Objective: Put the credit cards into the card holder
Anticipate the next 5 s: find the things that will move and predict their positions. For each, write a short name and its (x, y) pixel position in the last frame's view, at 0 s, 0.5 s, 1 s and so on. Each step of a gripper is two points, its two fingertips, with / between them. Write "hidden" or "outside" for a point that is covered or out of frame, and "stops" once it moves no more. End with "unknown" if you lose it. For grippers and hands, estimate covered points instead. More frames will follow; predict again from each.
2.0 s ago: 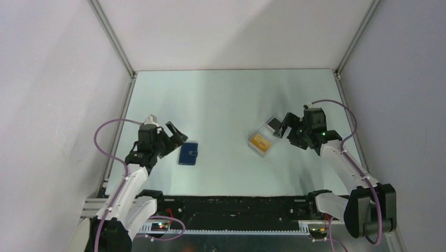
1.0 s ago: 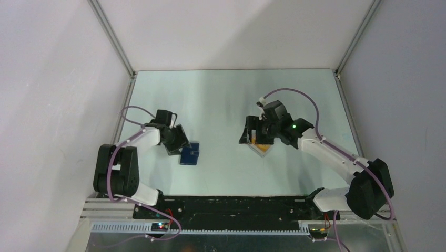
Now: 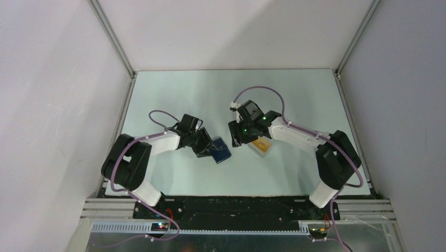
robot's right gripper: (233, 146)/(243, 142) (221, 146)/(229, 141) (221, 147)/(226, 143) (223, 144)/(224, 143) (225, 141)/(225, 141) (240, 133)/(240, 133) (235, 133)/(237, 133) (223, 148)/(223, 148) (233, 139)/(233, 139) (235, 138)/(239, 139) (230, 135)/(238, 135)

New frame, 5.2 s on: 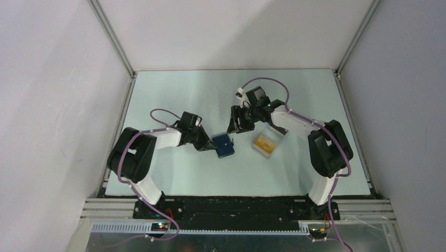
navy blue card holder: (223, 145) (223, 145) (223, 145) (223, 145) (223, 145) (222, 145) (221, 145) (215, 147) (210, 149) (206, 152) (202, 154)
robot's left gripper: (215, 147)/(215, 147) (215, 147)/(215, 147) (215, 147)/(215, 147) (215, 147)/(215, 147) (216, 147)/(216, 147) (214, 148)/(216, 146) (209, 148)/(217, 143) (201, 142)/(209, 136) (197, 138)/(202, 134) (189, 136)/(192, 133) (186, 142)/(190, 139)
robot's right gripper: (228, 132)/(236, 132) (221, 145)/(229, 145) (217, 150)/(225, 147) (228, 141)/(237, 140) (225, 143)/(231, 143) (226, 142)/(229, 143) (221, 140)/(222, 141) (211, 140)/(213, 141) (201, 146)/(207, 147) (194, 147)/(200, 149) (187, 151)/(192, 153)

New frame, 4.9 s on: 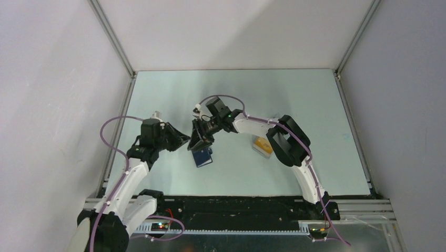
navy blue card holder: (202, 154) (202, 154) (202, 154) (202, 154) (200, 153) (200, 152) (201, 150) (202, 150) (210, 146) (208, 153) (211, 150)
robot's left gripper: (187, 139)/(189, 137) (182, 152)/(189, 146) (182, 157)/(191, 150) (187, 157)/(195, 150) (191, 153)/(198, 146) (191, 153)/(199, 145) (192, 153)/(199, 146) (193, 154)/(200, 147) (188, 143)/(196, 136) (199, 144)/(205, 141) (201, 148)/(206, 145)
robot's right gripper: (189, 149)/(193, 151) (193, 150)/(200, 151) (213, 145)/(223, 142) (210, 151)/(220, 149) (205, 152)/(216, 149) (205, 153)/(215, 151) (203, 145)/(213, 144) (210, 143)/(211, 142) (214, 136)/(214, 136) (212, 135)/(212, 135) (226, 136)/(226, 136)

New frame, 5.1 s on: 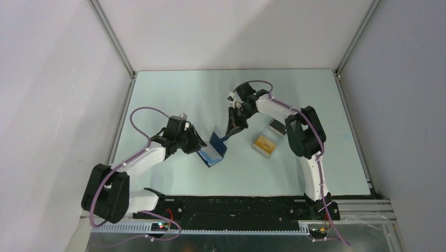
robot's left gripper: (201, 148)/(206, 145) (199, 150)/(206, 145) (201, 149)/(205, 146) (200, 149)/(206, 145) (203, 145)/(203, 145) (204, 152)/(204, 152) (209, 153)/(209, 153) (215, 152)/(215, 152) (216, 151)/(221, 148) (218, 151)/(219, 150) (212, 152)/(215, 150)
robot's right gripper: (227, 136)/(227, 136) (229, 139)/(229, 139) (231, 141)/(231, 141) (232, 142)/(232, 142) (231, 143)/(231, 143) (232, 145)/(232, 145) (232, 145)/(232, 145) (231, 145)/(233, 146) (228, 134)/(234, 134) (224, 150)/(224, 150) (228, 149)/(228, 149)

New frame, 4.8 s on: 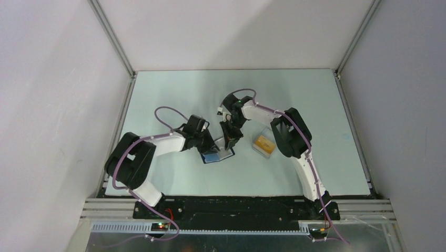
robot's left gripper: (217, 151)/(219, 150) (207, 156)/(209, 155) (206, 156)/(206, 156) (217, 141)/(217, 141) (216, 149)/(216, 149) (208, 152)/(208, 152) (207, 153)/(207, 153) (209, 142)/(209, 142) (202, 160)/(202, 160) (202, 160)/(202, 160) (205, 150)/(207, 150)
robot's right gripper: (227, 149)/(227, 149) (228, 149)/(228, 149) (229, 149)/(229, 149) (229, 149)/(229, 149) (229, 149)/(229, 149) (229, 149)/(229, 149) (229, 149)/(229, 149) (229, 149)/(229, 149) (229, 149)/(229, 149) (231, 145)/(233, 145) (241, 119)/(248, 119)

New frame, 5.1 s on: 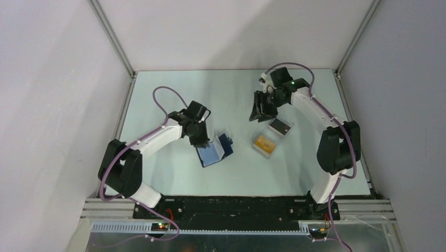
clear plastic tray with cards: (272, 136) (272, 136) (272, 136) (272, 136) (273, 134) (274, 134) (276, 135) (282, 142) stops
robot's left gripper: (206, 146)/(209, 146) (212, 146)/(215, 145) (220, 146)/(223, 145) stops
robot's right gripper: (250, 120)/(258, 121) (264, 131)/(273, 133) (265, 144)/(273, 145) (253, 148)/(261, 148) (256, 150)/(258, 150) (255, 144)/(261, 142) (260, 140)/(268, 138) (262, 143)/(262, 143) (262, 144)/(262, 144) (254, 145)/(260, 144) (269, 141)/(276, 142)

